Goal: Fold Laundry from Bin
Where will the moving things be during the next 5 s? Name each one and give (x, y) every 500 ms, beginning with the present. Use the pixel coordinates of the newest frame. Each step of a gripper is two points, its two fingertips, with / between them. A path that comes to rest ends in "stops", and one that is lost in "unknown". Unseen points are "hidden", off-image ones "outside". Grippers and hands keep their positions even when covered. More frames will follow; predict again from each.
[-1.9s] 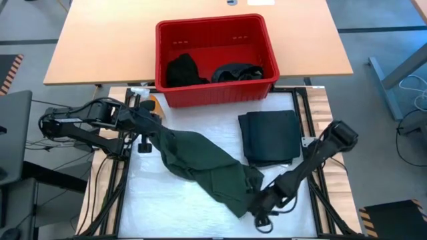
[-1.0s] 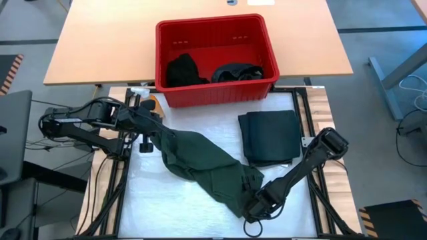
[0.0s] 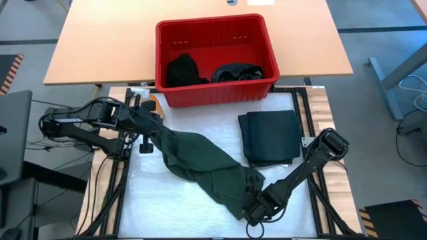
dark green garment: (208, 169) (208, 169) (208, 168) (207, 167) (210, 159) (210, 137) (199, 132) (214, 132) (225, 169) (224, 185) (222, 176)
left gripper: (171, 135)/(171, 133) (172, 135)/(172, 133) (172, 134)/(172, 132) (172, 134)/(172, 132) (157, 120)/(157, 118) (122, 102)/(122, 100) (119, 98)/(119, 96) (123, 112)/(124, 110) (130, 144)/(132, 143) (156, 148)/(157, 146) (171, 135)/(171, 133)
right gripper: (241, 205)/(240, 199) (242, 202)/(242, 197) (243, 199)/(243, 196) (244, 197)/(244, 194) (264, 169)/(266, 167) (294, 141)/(294, 138) (296, 125)/(296, 123) (308, 126)/(308, 124) (306, 155)/(305, 152) (288, 154)/(287, 151) (278, 141)/(278, 138)

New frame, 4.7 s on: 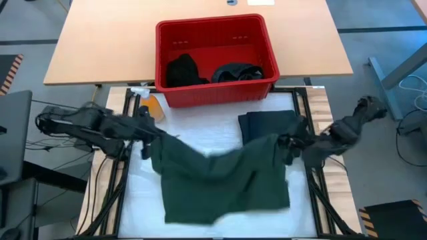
dark green garment: (222, 180) (222, 173) (222, 166) (222, 159) (221, 159) (221, 159) (221, 159) (221, 160) (221, 161) (221, 161) (220, 157)
left gripper: (170, 139)/(170, 137) (171, 133)/(171, 130) (171, 127)/(171, 124) (172, 121)/(172, 118) (172, 134)/(174, 129) (171, 147)/(176, 139) (171, 165)/(178, 155) (174, 195)/(180, 185) (180, 200)/(184, 193) (180, 195)/(181, 193) (171, 179)/(172, 177)
right gripper: (278, 141)/(278, 138) (278, 141)/(278, 138) (277, 142)/(277, 139) (277, 142)/(277, 139) (278, 154)/(278, 148) (280, 165)/(279, 157) (279, 179)/(279, 168) (273, 195)/(272, 184) (272, 197)/(272, 189) (272, 190)/(272, 187) (274, 186)/(274, 183)

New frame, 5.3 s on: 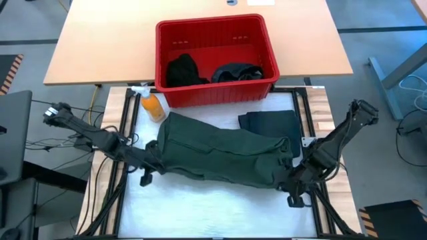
dark green garment: (220, 154) (220, 163) (220, 160) (219, 157) (219, 155) (219, 153) (219, 153) (219, 153) (220, 154) (211, 161) (207, 163)
left gripper: (163, 168)/(164, 166) (157, 176)/(159, 174) (161, 160)/(162, 158) (165, 143)/(165, 141) (168, 133)/(169, 129) (170, 132)/(171, 125) (171, 129)/(172, 120) (169, 148)/(172, 137) (175, 163)/(179, 155) (165, 173)/(168, 167) (161, 174)/(164, 169)
right gripper: (277, 185)/(277, 183) (266, 201)/(266, 198) (265, 180)/(265, 177) (264, 159)/(263, 156) (262, 144)/(262, 140) (259, 138)/(259, 131) (259, 133)/(259, 124) (266, 141)/(265, 131) (256, 161)/(255, 153) (264, 177)/(264, 168) (269, 177)/(272, 166)

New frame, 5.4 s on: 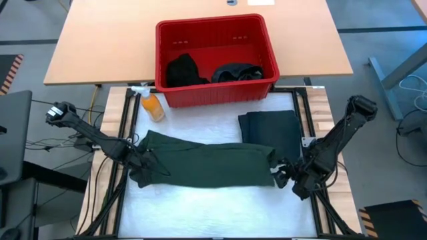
dark green garment: (205, 163) (205, 163) (205, 163) (205, 164) (204, 164) (212, 166) (223, 169) (212, 169) (208, 170) stops
left gripper: (160, 174)/(163, 169) (160, 174)/(163, 168) (161, 173)/(163, 167) (178, 170)/(181, 163) (200, 166)/(202, 159) (228, 162)/(230, 157) (237, 156)/(238, 152) (196, 133)/(196, 125) (185, 138)/(187, 128) (185, 150)/(191, 139) (190, 154)/(195, 143)
right gripper: (272, 175)/(276, 162) (269, 175)/(273, 163) (266, 175)/(269, 164) (265, 172)/(267, 165) (264, 170)/(265, 165) (265, 162)/(265, 160) (260, 156)/(260, 153) (219, 156)/(219, 154) (217, 163)/(216, 157) (228, 171)/(226, 161) (236, 178)/(235, 165)

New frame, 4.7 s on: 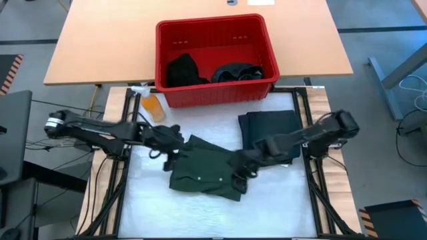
dark green garment: (207, 171) (207, 170) (207, 169) (207, 164) (205, 159) (203, 158) (204, 162) (228, 167) (243, 174) (236, 181) (230, 187)
left gripper: (185, 155)/(192, 144) (193, 153)/(197, 143) (197, 149)/(199, 142) (198, 141)/(199, 138) (198, 134)/(199, 131) (198, 134)/(199, 130) (200, 133)/(203, 127) (205, 134)/(209, 128) (212, 129)/(216, 122) (219, 144)/(224, 134) (222, 160)/(231, 149)
right gripper: (232, 174)/(230, 163) (239, 180)/(239, 166) (242, 182)/(243, 168) (240, 181)/(243, 170) (234, 178)/(240, 173) (226, 175)/(227, 172) (226, 173)/(226, 170) (239, 159)/(238, 157) (249, 161)/(248, 159) (243, 168)/(241, 166) (238, 172)/(236, 170)

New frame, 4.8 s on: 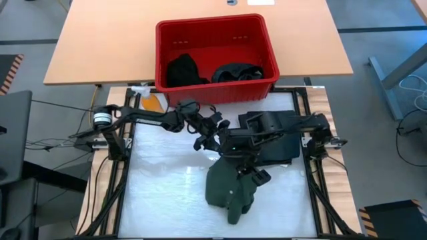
dark green garment: (232, 186) (227, 189) (230, 183) (229, 181) (228, 179) (228, 174) (225, 152) (213, 120) (222, 117) (249, 122) (257, 124)
left gripper: (223, 153)/(230, 142) (220, 171)/(232, 159) (221, 164)/(234, 152) (220, 169)/(233, 159) (228, 164)/(231, 160) (229, 158)/(231, 156) (223, 140)/(225, 138) (215, 113)/(216, 111) (234, 109)/(235, 106) (268, 117)/(268, 115) (276, 122)/(276, 119)
right gripper: (239, 172)/(237, 170) (237, 173)/(235, 171) (240, 169)/(238, 167) (240, 167)/(238, 165) (244, 164)/(242, 162) (254, 155)/(252, 149) (269, 148)/(268, 139) (282, 149)/(283, 143) (297, 145)/(299, 139) (303, 140)/(305, 135) (304, 139)/(306, 134)

